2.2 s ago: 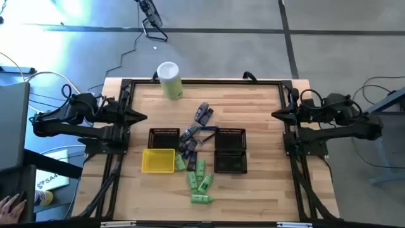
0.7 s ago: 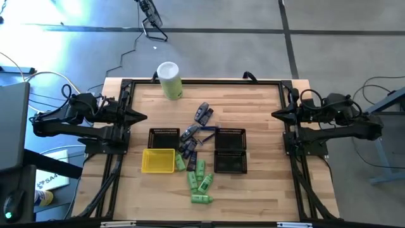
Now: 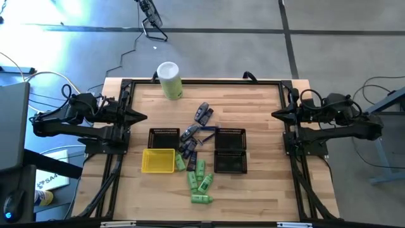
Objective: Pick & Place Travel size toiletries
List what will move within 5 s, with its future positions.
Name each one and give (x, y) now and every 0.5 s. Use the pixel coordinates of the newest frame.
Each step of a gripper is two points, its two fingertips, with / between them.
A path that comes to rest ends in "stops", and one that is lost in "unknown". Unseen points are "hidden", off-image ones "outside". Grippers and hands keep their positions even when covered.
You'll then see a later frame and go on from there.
robot's left gripper: (149, 117)/(149, 117) (149, 117)/(149, 117) (149, 117)/(149, 117) (149, 117)/(149, 117) (149, 117)/(149, 117) (150, 117)/(149, 117) (150, 117)/(149, 117) (152, 120)/(152, 120) (162, 128)/(162, 128) (163, 127)/(163, 127) (166, 131)/(166, 132)
robot's right gripper: (271, 115)/(271, 114) (271, 115)/(271, 114) (271, 115)/(271, 114) (271, 115)/(271, 114) (271, 115)/(271, 114) (271, 114)/(271, 114) (271, 114)/(271, 114) (270, 116)/(270, 115) (256, 125)/(256, 125) (250, 133)/(250, 133) (249, 134)/(249, 134)

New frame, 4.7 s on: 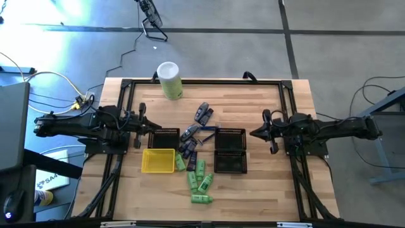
robot's left gripper: (163, 128)/(163, 128) (168, 133)/(168, 133) (168, 134)/(168, 134) (168, 134)/(168, 134) (168, 134)/(168, 134) (168, 133)/(168, 133) (168, 130)/(168, 130) (171, 127)/(171, 127) (182, 126)/(182, 126) (187, 126)/(187, 127) (189, 126)/(189, 126)

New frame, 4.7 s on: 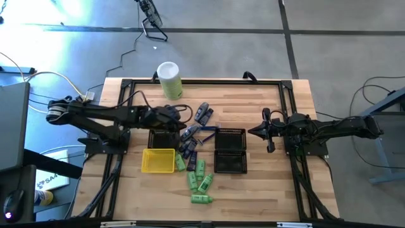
robot's left gripper: (187, 126)/(187, 126) (191, 127)/(191, 127) (190, 131)/(190, 131) (188, 126)/(192, 134) (187, 124)/(192, 138) (186, 121)/(194, 133) (186, 119)/(194, 130) (191, 121)/(198, 132) (191, 121)/(198, 133) (190, 122)/(197, 134) (187, 124)/(195, 135)

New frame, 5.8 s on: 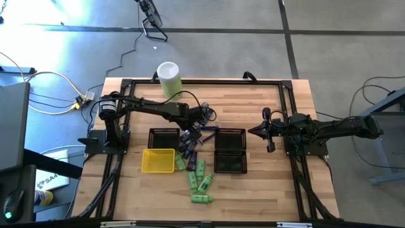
dark blue-gray travel bottle: (188, 134) (188, 134) (188, 134) (188, 133) (189, 133) (190, 131) (196, 125) (190, 127) (181, 130) (173, 131) (168, 136)
robot's left gripper: (188, 125)/(196, 135) (187, 127)/(195, 137) (187, 127)/(195, 137) (189, 128)/(193, 135) (189, 128)/(193, 135) (190, 128)/(195, 135) (200, 119)/(203, 127) (196, 118)/(200, 126) (186, 122)/(189, 131) (173, 124)/(177, 132) (165, 131)/(169, 139)

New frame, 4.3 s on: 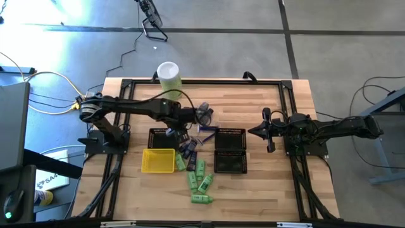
dark blue-gray travel bottle: (175, 129) (170, 134) (165, 138) stops
robot's left gripper: (178, 122)/(182, 131) (168, 128)/(171, 136) (167, 133)/(170, 140) (168, 133)/(171, 140) (167, 133)/(171, 141) (167, 133)/(171, 141) (170, 134)/(173, 142) (182, 130)/(183, 135) (196, 121)/(197, 125) (200, 118)/(202, 123) (200, 115)/(203, 127)

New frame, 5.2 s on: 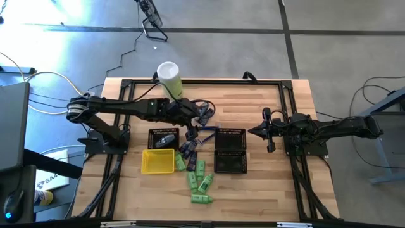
robot's left gripper: (200, 114)/(204, 128) (199, 113)/(204, 129) (198, 115)/(204, 130) (196, 119)/(202, 132) (194, 129)/(201, 142) (190, 135)/(198, 147) (189, 132)/(197, 144) (191, 138)/(197, 150) (191, 140)/(197, 150) (193, 142)/(196, 147) (193, 142)/(195, 145)

